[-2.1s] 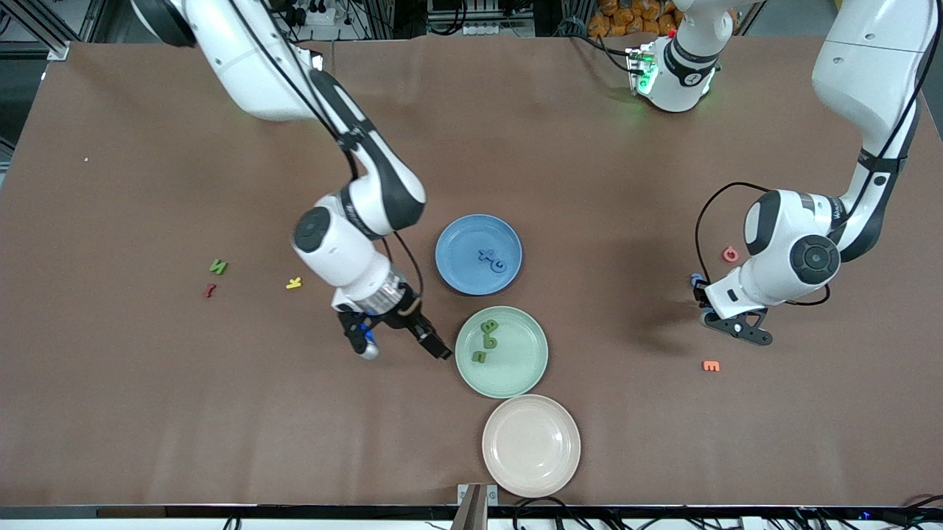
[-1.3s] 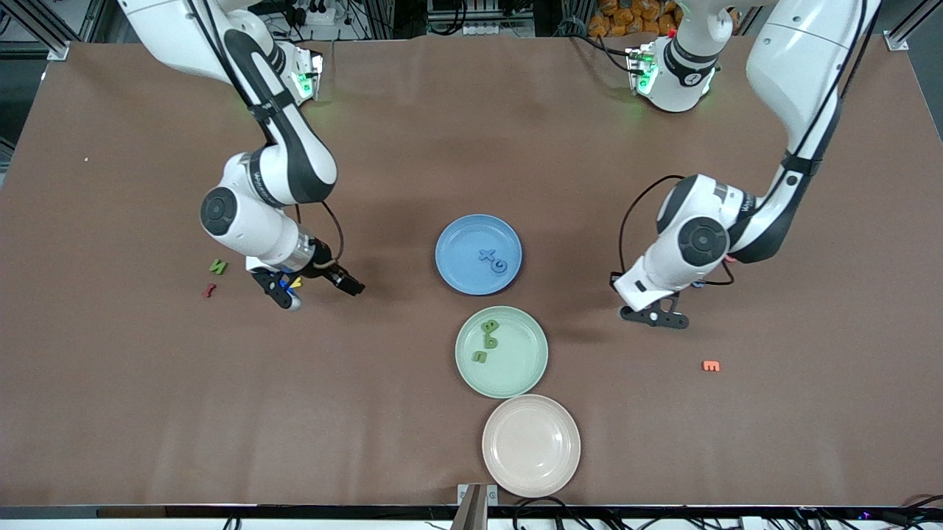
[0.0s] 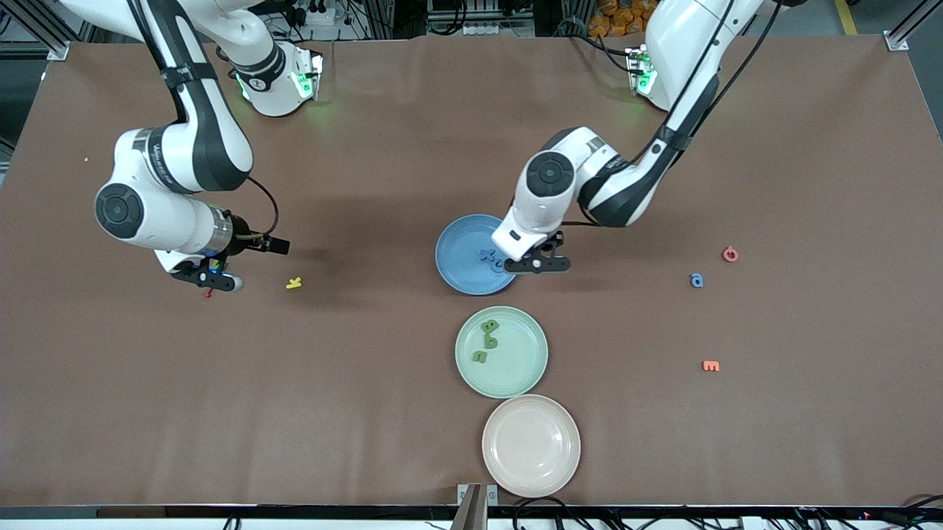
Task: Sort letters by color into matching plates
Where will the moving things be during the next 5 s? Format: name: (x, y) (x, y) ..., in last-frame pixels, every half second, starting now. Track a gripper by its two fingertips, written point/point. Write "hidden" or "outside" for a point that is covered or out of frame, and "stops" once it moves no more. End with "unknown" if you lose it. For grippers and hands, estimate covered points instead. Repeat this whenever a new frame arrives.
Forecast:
robot's left gripper: (518, 253)/(529, 253) (490, 247)/(501, 246) (488, 255)/(522, 252) (543, 279)/(583, 277) (569, 280)/(609, 276) (608, 279)/(648, 275) (636, 286)/(675, 285) (663, 284)/(702, 284) (674, 282)/(713, 281) stops
robot's right gripper: (248, 239)/(286, 247) (232, 230)/(272, 238) (207, 237)/(250, 240) (187, 235)/(231, 236) (164, 237)/(205, 243) (155, 240)/(192, 249) (157, 244)/(191, 255) (175, 248)/(202, 261) (188, 251)/(212, 264) (195, 256)/(219, 264) (196, 259)/(219, 266)

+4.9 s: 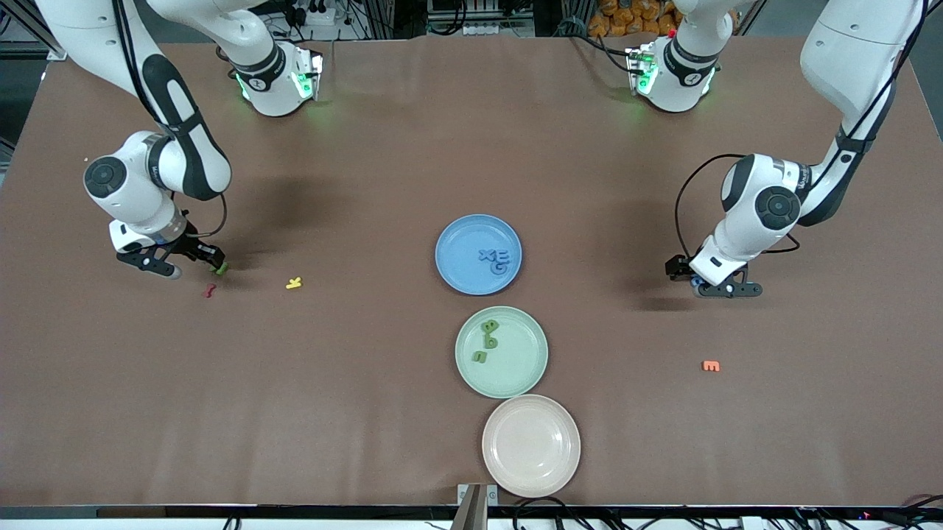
blue lowercase letter g: (697, 280) (697, 280) (695, 282) (692, 286) (679, 289) (639, 286) (607, 278) hidden hidden hidden hidden
robot's left gripper: (673, 277)/(710, 277) (676, 277)/(713, 278) (684, 280)/(704, 281) (687, 281)/(697, 282) (674, 291)/(684, 291) (632, 287)/(643, 286) (578, 270)/(588, 269) (533, 251)/(543, 249) (501, 239)/(511, 237) (492, 247)/(519, 239) (526, 276)/(563, 264)
robot's right gripper: (196, 258)/(219, 265) (202, 262)/(222, 269) (208, 264)/(226, 271) (210, 265)/(225, 271) (212, 267)/(223, 270) (212, 269)/(223, 272) (215, 275)/(227, 278) (217, 280)/(229, 283) (226, 286)/(238, 290) (266, 290)/(276, 296) (302, 292)/(312, 299)

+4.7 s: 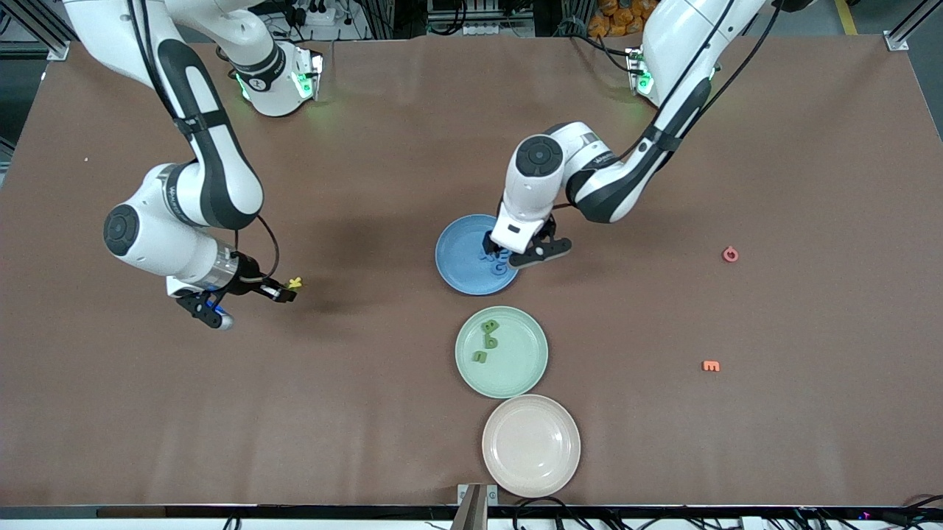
green letter N: hidden hidden (348, 306) (387, 324) (418, 338) (457, 348) (480, 351) (502, 353) stops
robot's left gripper: (498, 255)/(534, 244) (554, 289)/(592, 275) (601, 296)/(640, 283) (650, 302)/(692, 294) (703, 300)/(746, 298) (726, 285)/(775, 286) (757, 264)/(810, 263) (787, 225)/(845, 226) (799, 196)/(860, 200) (820, 190)/(886, 193) (829, 194)/(896, 196)
robot's right gripper: (284, 290)/(294, 296) (315, 293)/(324, 301) (345, 303)/(353, 313) (386, 325)/(393, 336) (415, 336)/(422, 346) (457, 344)/(465, 353) (497, 344)/(506, 352) (497, 339)/(516, 356) (466, 339)/(490, 366) (419, 304)/(443, 334) (331, 258)/(364, 281)

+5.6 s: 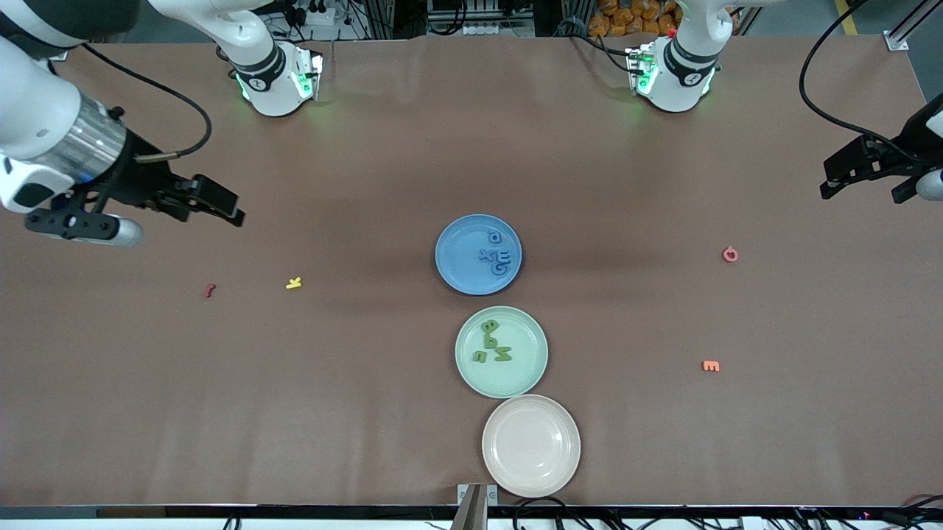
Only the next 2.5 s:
robot's right gripper: (193, 217)/(243, 222) (131, 203)/(188, 201) (84, 204)/(143, 203) (74, 200)/(134, 200) (66, 199)/(126, 199) (68, 191)/(128, 191)

